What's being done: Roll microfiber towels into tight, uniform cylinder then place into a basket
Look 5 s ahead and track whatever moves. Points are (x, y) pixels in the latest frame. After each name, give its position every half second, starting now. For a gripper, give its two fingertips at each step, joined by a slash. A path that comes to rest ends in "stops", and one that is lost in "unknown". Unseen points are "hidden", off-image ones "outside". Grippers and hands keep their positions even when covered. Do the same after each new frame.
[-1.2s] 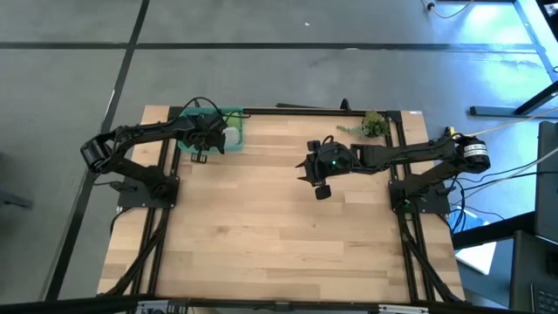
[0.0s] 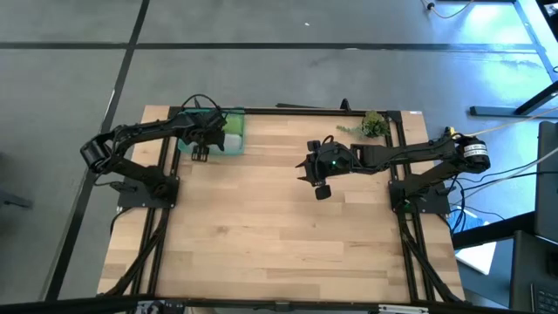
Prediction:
robot's left gripper: (207, 133)/(206, 147) (205, 130)/(202, 145) (202, 123)/(203, 139) (212, 136)/(215, 153) (207, 147)/(210, 164) (203, 148)/(205, 166) (213, 159)/(214, 176) (215, 161)/(216, 178) (220, 165)/(221, 182) stops
robot's right gripper: (298, 178)/(296, 168) (298, 178)/(296, 168) (298, 178)/(296, 168) (298, 178)/(296, 168) (295, 177)/(293, 166) (295, 183)/(294, 175) (327, 189)/(327, 188) (348, 194)/(348, 193) (347, 198)/(347, 198) stops

